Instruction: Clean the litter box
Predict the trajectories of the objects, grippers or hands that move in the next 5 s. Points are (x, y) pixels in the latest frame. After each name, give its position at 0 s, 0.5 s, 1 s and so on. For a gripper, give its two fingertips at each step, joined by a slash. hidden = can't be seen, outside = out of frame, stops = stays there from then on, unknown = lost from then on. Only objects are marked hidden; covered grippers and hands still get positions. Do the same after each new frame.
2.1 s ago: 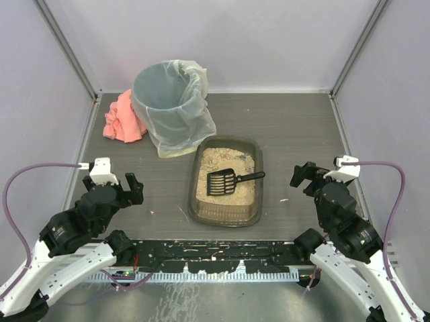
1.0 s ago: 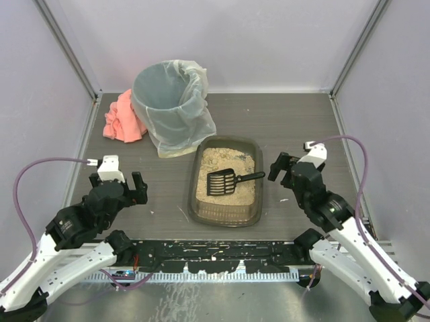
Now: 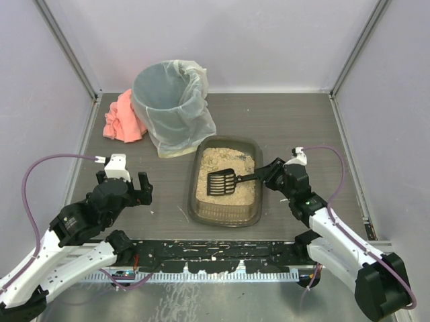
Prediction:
black slotted litter scoop: (229, 180) (232, 178) (232, 173) (228, 169) (227, 171) (228, 173) (230, 175) stops
robot's left gripper: (125, 185)/(152, 186) (140, 180)/(165, 182) (184, 149)/(205, 164) (222, 142)/(234, 159) (235, 156)/(241, 166) (236, 159)/(238, 163) stops
robot's right gripper: (256, 170)/(262, 173) (255, 163)/(258, 164) (250, 154)/(253, 154) (244, 148)/(247, 148) (243, 147)/(246, 147) (241, 149)/(248, 149) (238, 153)/(248, 154) (237, 157)/(242, 158) (237, 158)/(243, 158) (238, 158)/(245, 159) (240, 162)/(247, 163)

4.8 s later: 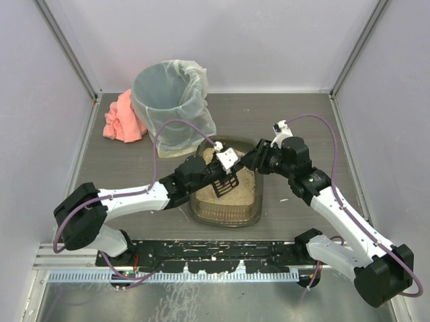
black slotted litter scoop: (231, 176) (231, 176) (231, 176) (231, 177) (233, 175) (238, 170) (245, 161) (250, 158) (251, 156) (246, 154) (236, 159)
dark litter box with tan litter: (226, 181) (226, 181) (226, 181) (226, 181) (226, 181) (226, 181) (226, 181) (227, 181) (234, 183) stops
robot's left gripper: (239, 160)/(241, 164) (239, 160)/(241, 164) (240, 161)/(242, 164) (241, 161)/(243, 165) (237, 156)/(246, 170) (192, 154)/(210, 165) (180, 177)/(199, 185) (193, 189)/(208, 195) (202, 195)/(216, 202) (199, 195)/(213, 200) (202, 193)/(212, 198)
robot's right gripper: (240, 160)/(248, 161) (241, 160)/(250, 161) (242, 155)/(250, 157) (240, 157)/(246, 158) (243, 157)/(246, 158) (250, 154)/(253, 154) (257, 142)/(261, 142) (260, 142)/(264, 143) (261, 142)/(265, 142) (253, 138)/(257, 139) (242, 144)/(245, 145)

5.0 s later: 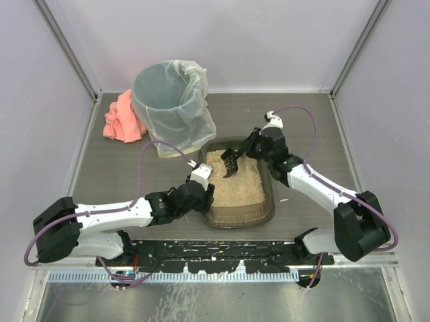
black slotted litter scoop: (235, 159) (227, 164) (226, 166) (229, 169) (237, 168) (246, 163) (247, 166) stops
robot's left gripper: (202, 193)/(212, 198) (202, 192)/(212, 197) (197, 190)/(213, 198) (177, 178)/(200, 188) (158, 179)/(183, 187) (143, 175)/(170, 182) (130, 180)/(156, 185) (133, 183)/(159, 188) (136, 187)/(162, 191) stops
robot's right gripper: (241, 145)/(244, 146) (235, 151)/(238, 152) (235, 154)/(237, 155) (240, 155)/(243, 157) (254, 155)/(256, 156) (268, 152)/(269, 154) (271, 158)/(271, 160) stops

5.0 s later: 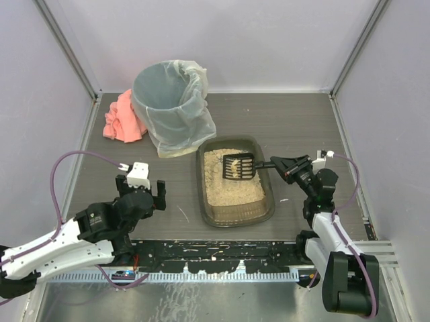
black slotted litter scoop: (246, 166) (242, 164) (236, 154) (228, 111) (208, 71) (188, 70) (177, 79) (177, 73) (236, 89) (246, 145) (239, 155)
robot's left gripper: (138, 186)/(165, 190) (137, 185)/(163, 188) (142, 187)/(168, 191) (147, 191)/(173, 193) (142, 192)/(169, 192) (129, 189)/(156, 186) (129, 188)/(155, 186) (131, 188)/(156, 188) (129, 187)/(154, 187) (149, 182)/(174, 186) (178, 184)/(198, 190)
robot's right gripper: (271, 158)/(271, 160) (267, 156)/(267, 158) (263, 147)/(263, 149) (258, 106)/(258, 109) (234, 61)/(234, 63) (203, 55)/(206, 56) (181, 65)/(184, 63) (175, 61)/(179, 59) (248, 76)/(253, 75) (251, 133)/(255, 132) (242, 144)/(246, 144)

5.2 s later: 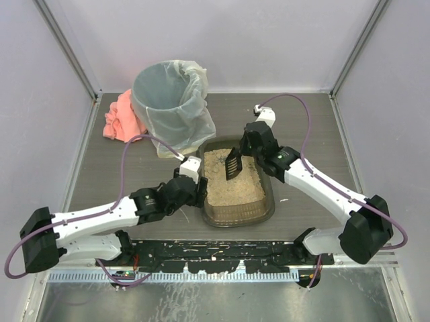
black slotted litter scoop: (236, 160) (231, 162) (227, 167) (225, 173) (228, 173) (232, 170) (236, 168) (240, 168) (244, 169) (248, 169) (248, 169)
robot's left gripper: (191, 186)/(206, 192) (202, 192)/(211, 196) (203, 192)/(211, 196) (203, 192)/(210, 195) (194, 177)/(213, 186) (168, 172)/(191, 179) (156, 174)/(179, 181) (152, 175)/(177, 183) (145, 178)/(171, 185) (145, 179)/(171, 185) (144, 181)/(170, 186)
robot's right gripper: (242, 142)/(246, 142) (237, 146)/(240, 146) (232, 152)/(235, 153) (233, 159)/(236, 160) (240, 166)/(243, 168) (245, 165)/(247, 166) (255, 160)/(257, 162) (267, 161)/(268, 163) (269, 163)/(270, 166) (272, 162)/(272, 164) (274, 161)/(274, 163)

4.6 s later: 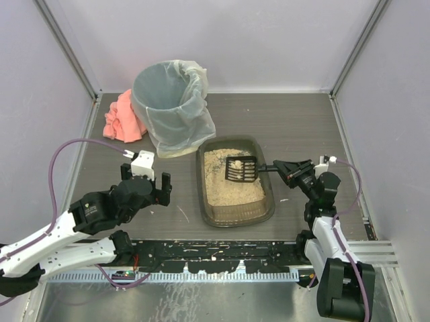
black slotted litter scoop: (249, 169) (248, 169) (247, 167) (244, 159) (230, 125) (212, 77) (195, 74) (181, 77) (180, 65) (216, 71) (240, 119)
robot's left gripper: (145, 180)/(171, 186) (143, 181)/(169, 186) (144, 183)/(170, 188) (141, 185)/(167, 189) (136, 187)/(162, 189) (131, 185)/(157, 186) (129, 185)/(155, 186) (130, 185)/(156, 186) (130, 186)/(156, 187) (131, 186)/(157, 187) (146, 183)/(172, 187)
robot's right gripper: (274, 162)/(274, 164) (276, 161)/(276, 162) (273, 158)/(273, 160) (270, 153)/(270, 155) (257, 117)/(258, 120) (236, 59)/(237, 62) (208, 54)/(210, 55) (186, 61)/(189, 60) (171, 62)/(174, 60) (222, 49)/(226, 47) (256, 110)/(260, 110)

